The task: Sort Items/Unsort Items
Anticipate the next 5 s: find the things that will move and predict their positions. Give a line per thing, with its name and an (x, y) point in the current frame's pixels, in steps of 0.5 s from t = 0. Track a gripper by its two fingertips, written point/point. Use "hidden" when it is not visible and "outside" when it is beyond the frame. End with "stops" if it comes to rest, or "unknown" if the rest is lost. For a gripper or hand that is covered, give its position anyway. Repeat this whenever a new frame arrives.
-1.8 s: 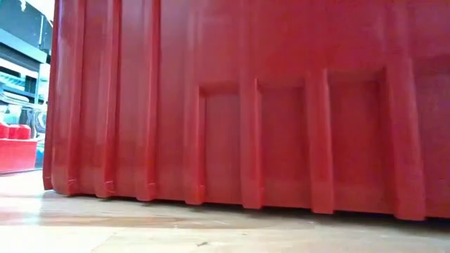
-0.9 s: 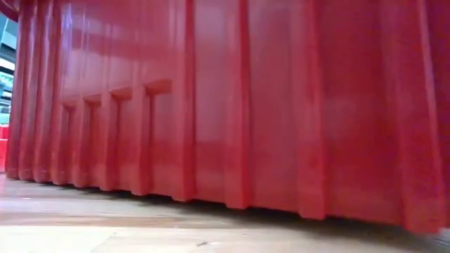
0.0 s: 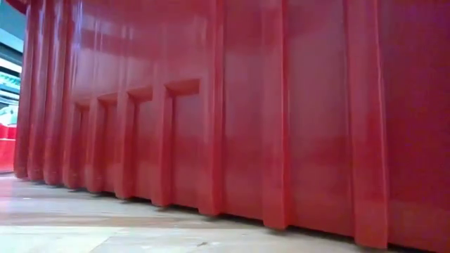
red plastic bin: (253, 105) (253, 105) (250, 105) (233, 86) (222, 72) (297, 71) (340, 84) (349, 91) stops
gray slotted divider: hidden hidden hidden hidden hidden hidden (308, 83) (289, 91) (277, 97) stops
black robot gripper: outside outside outside outside outside (127, 160)/(130, 160) (132, 154)/(135, 154) (130, 127)/(133, 127) (197, 70)/(199, 72) (270, 63)/(272, 65) (302, 88)/(307, 92)

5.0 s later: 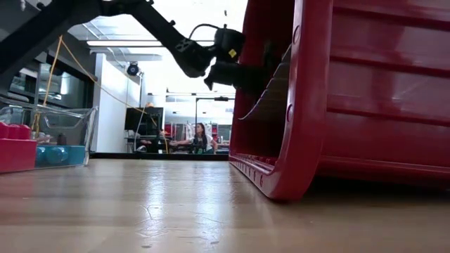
red plastic bin: (348, 91) (348, 91) (354, 91) (357, 91) (357, 91) (357, 91) (357, 91) (357, 91) (361, 89) (367, 89) (348, 80)
gray slotted divider: (277, 97) (277, 99) (271, 108) (282, 105) (289, 100) (289, 99) (288, 99) (288, 99) (290, 96) (292, 95) hidden
black robot gripper: (302, 88)/(307, 92) (291, 115)/(304, 100) (297, 108)/(309, 96) (311, 90)/(320, 90) (317, 82)/(324, 86) (303, 94)/(315, 92) (297, 99)/(312, 97) (303, 98)/(316, 98) (314, 95)/(321, 96) (326, 86)/(329, 87) (336, 69)/(339, 70)

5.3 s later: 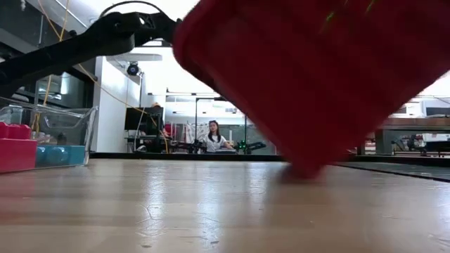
red plastic bin: (309, 63) (298, 80) (290, 94) stops

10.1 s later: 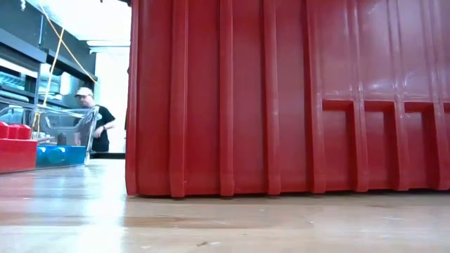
gray slotted divider: hidden hidden hidden hidden hidden (135, 50) (131, 44) (127, 37) (123, 30) stops
black robot gripper: outside outside (163, 49)/(170, 46) (162, 49)/(167, 47) (161, 49)/(165, 49) (159, 45)/(162, 45) (153, 37)/(156, 37) (146, 30)/(149, 30) (143, 25)/(146, 25) stops

